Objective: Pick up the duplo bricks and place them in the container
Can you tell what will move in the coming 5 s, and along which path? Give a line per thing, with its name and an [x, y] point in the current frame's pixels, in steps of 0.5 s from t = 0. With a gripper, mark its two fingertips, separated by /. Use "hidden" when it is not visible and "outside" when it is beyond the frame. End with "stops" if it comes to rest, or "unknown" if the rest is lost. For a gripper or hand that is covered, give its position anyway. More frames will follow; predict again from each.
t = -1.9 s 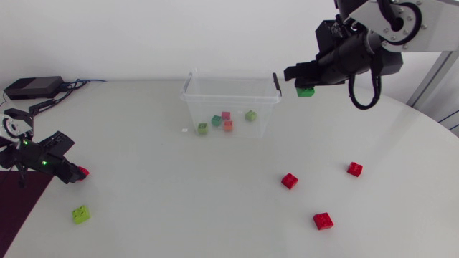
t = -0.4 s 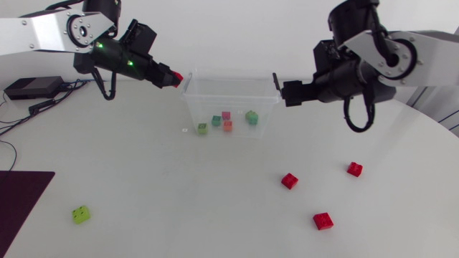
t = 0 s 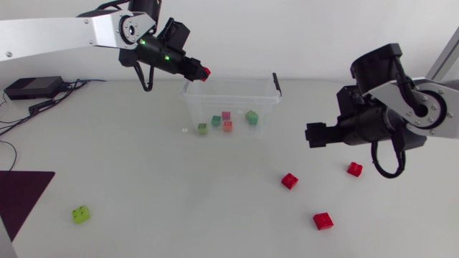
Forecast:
red duplo brick: [204, 74] [208, 110] [209, 114] stops
red duplo brick: [355, 169] [355, 169] [355, 169] [355, 163] [355, 157] [353, 148] [341, 123] [311, 99] [275, 104] [245, 111] [239, 125]
lime duplo brick: [81, 214] [81, 214] [81, 214] [81, 214] [81, 214] [81, 214] [82, 213] [86, 202] [110, 163] [139, 123] [186, 80]
robot's left gripper: [201, 76]/[208, 79] [175, 72]/[195, 82] [116, 90]/[136, 107] [86, 133]/[103, 154] [71, 163]/[85, 187] [71, 190]/[78, 219] [82, 202]/[85, 227] [88, 205]/[90, 215] [102, 176]/[104, 186] [144, 115]/[148, 123] [190, 71]/[196, 77]
robot's right gripper: [308, 143]/[341, 141] [337, 159]/[372, 160] [344, 172]/[366, 162] [351, 178]/[363, 165] [353, 178]/[357, 172] [351, 156]/[356, 149] [341, 132]/[346, 125] [307, 96]/[314, 90] [268, 82]/[275, 78] [244, 88]/[261, 79] [271, 100]/[293, 87]

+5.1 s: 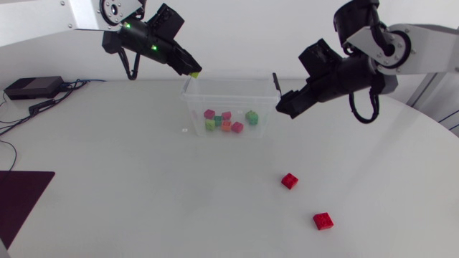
lime duplo brick: [194, 72] [208, 124] [206, 127] stops
red duplo brick: [290, 181] [290, 181] [290, 181] [289, 181] [288, 178] [297, 158] [304, 144] [315, 102] [319, 85] [272, 76] [251, 116]
light blue duplo brick: hidden hidden hidden hidden hidden hidden hidden hidden hidden [174, 155] [193, 108]
robot's left gripper: [196, 67]/[202, 72] [201, 84]/[215, 95] [183, 86]/[200, 101] [160, 79]/[180, 97] [140, 153]/[157, 176] [133, 216]/[153, 242] outside outside outside [164, 175]/[172, 180] [191, 102]/[200, 106]
robot's right gripper: [275, 115]/[298, 101] [286, 165]/[306, 147] [285, 186]/[303, 169] [285, 192]/[298, 178] [287, 188]/[293, 181] [295, 168]/[302, 161] [302, 154]/[310, 147] [311, 112]/[320, 106] [313, 96]/[322, 91] [265, 81]/[273, 76] [245, 88]/[265, 77]

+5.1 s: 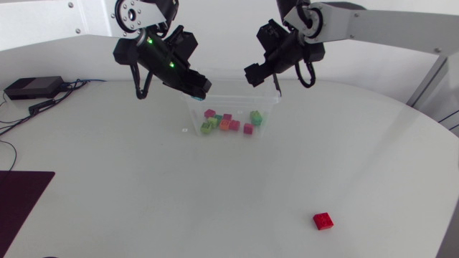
light blue duplo brick: [199, 94] [212, 106] [223, 114] [231, 115] [239, 116] stops
red duplo brick: [323, 221] [323, 221] [323, 221] [323, 221] [323, 221] [321, 191] [321, 124] [285, 72] [257, 95] [250, 127] [250, 127]
robot's left gripper: [195, 95]/[204, 99] [198, 68]/[207, 71] [192, 58]/[215, 66] [164, 40]/[193, 51] [125, 33]/[159, 46] [92, 71]/[128, 85] [74, 104]/[111, 117] [60, 120]/[100, 133] [50, 137]/[92, 148] [58, 132]/[98, 143] [59, 132]/[99, 144]
robot's right gripper: [247, 85]/[269, 73] [282, 133]/[307, 117] [309, 185]/[335, 170] [313, 219]/[338, 208] [315, 228]/[328, 223] [312, 195]/[321, 190] [313, 127]/[323, 123] [277, 79]/[286, 74] [238, 86]/[250, 78] [254, 76]/[280, 62] [305, 94]/[339, 82]

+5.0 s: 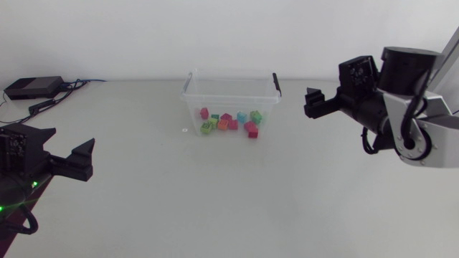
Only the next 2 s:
robot's left gripper: [59, 132]/[99, 144] [53, 141]/[96, 154] [47, 149]/[92, 162] [55, 157]/[98, 163] [59, 160]/[99, 162]
robot's right gripper: [305, 94]/[339, 82] [343, 113]/[384, 103] [361, 129]/[408, 120] [362, 150]/[406, 145] [359, 160]/[399, 159]

